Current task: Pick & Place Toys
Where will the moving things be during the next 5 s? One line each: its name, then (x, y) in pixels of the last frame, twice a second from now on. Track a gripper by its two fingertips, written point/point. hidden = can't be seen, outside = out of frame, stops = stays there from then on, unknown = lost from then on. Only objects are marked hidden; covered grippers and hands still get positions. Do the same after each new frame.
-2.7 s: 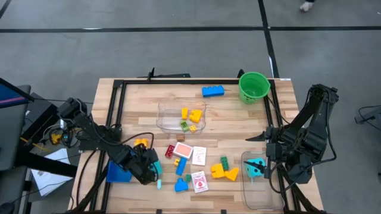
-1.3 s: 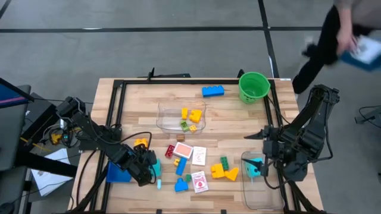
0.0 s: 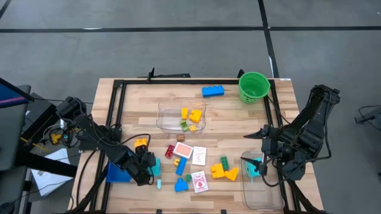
large teal die: (151, 166) (161, 154) (170, 142) (179, 132) (186, 134) (192, 135) (193, 134) (194, 133) (195, 131) (196, 130) (202, 124)
robot's left gripper: (150, 160)/(152, 176) (151, 159)/(153, 173) (162, 143)/(166, 156) (181, 120)/(184, 133) (199, 121)/(193, 133) (197, 129)/(186, 141) (197, 128)/(187, 140) (198, 126)/(189, 138) stops
robot's right gripper: (241, 157)/(243, 137) (240, 155)/(243, 135) (237, 148)/(241, 128) (225, 138)/(233, 122) (221, 146)/(230, 128) (212, 158)/(216, 137) (205, 154)/(207, 133) (196, 150)/(198, 132) (194, 142)/(198, 126) (195, 140)/(199, 124) (197, 135)/(201, 123)

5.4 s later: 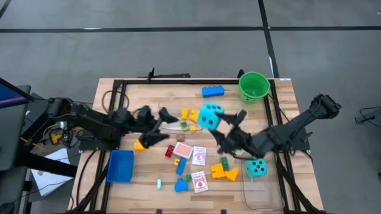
large teal die: (210, 116) (222, 124) (234, 146) (245, 165) (254, 178) (262, 192) (262, 191) (262, 191) (259, 189) stops
robot's left gripper: (178, 121)/(169, 136) (161, 106)/(155, 121) (157, 94)/(154, 109) (152, 88)/(150, 103) (161, 85)/(161, 101) (172, 84)/(174, 100) (172, 84)/(174, 100) (172, 84)/(174, 100) (172, 84)/(174, 100) (173, 85)/(174, 102) (178, 102)/(174, 122)
robot's right gripper: (208, 126)/(214, 114) (220, 130)/(227, 116) (231, 149)/(235, 137) (246, 167)/(253, 159) (256, 181)/(265, 175) (257, 188)/(267, 182) (258, 186)/(269, 180) (257, 187)/(269, 179) (256, 185)/(268, 176) (245, 179)/(250, 162) (245, 170)/(251, 152)

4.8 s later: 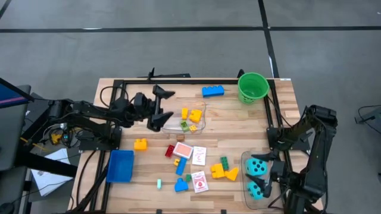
robot's left gripper: (175, 93)/(173, 112) (179, 118)/(173, 138) (156, 129)/(156, 145) (140, 135)/(143, 149) (141, 139)/(143, 154) (144, 135)/(146, 150) (143, 138)/(144, 152) (143, 139)/(145, 151) (145, 140)/(146, 149) (147, 141)/(148, 148) (151, 143)/(151, 144)
robot's right gripper: (245, 173)/(251, 155) (243, 162)/(250, 144) (240, 156)/(249, 139) stops

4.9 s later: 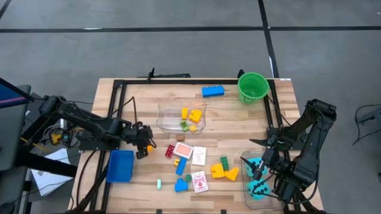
yellow toy brick: (146, 147) (146, 147) (146, 147) (146, 147) (146, 146) (158, 147) (175, 136) (173, 120) (171, 111) (174, 117) (175, 117)
robot's left gripper: (150, 143)/(151, 145) (148, 144)/(150, 152) (143, 142)/(147, 154) (141, 141)/(146, 152) (141, 142)/(145, 150) (157, 148)/(159, 157) (177, 124)/(179, 134) (170, 105)/(176, 112) (169, 109)/(175, 116) (169, 108)/(175, 117) (173, 114)/(177, 123)

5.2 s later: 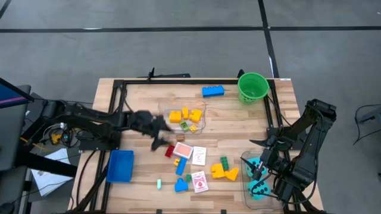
small light blue block: (159, 184) (159, 184) (159, 184) (159, 184) (159, 184) (159, 183) (163, 174) (169, 155) (176, 121) stops
robot's left gripper: (175, 134)/(174, 144) (161, 167)/(156, 178) (163, 174)/(159, 187) (162, 177)/(159, 191) (162, 176)/(160, 190) (162, 178)/(160, 188) (163, 179)/(162, 187) (174, 150)/(173, 159) (178, 109)/(181, 117) (179, 115)/(182, 122) (179, 114)/(182, 122)

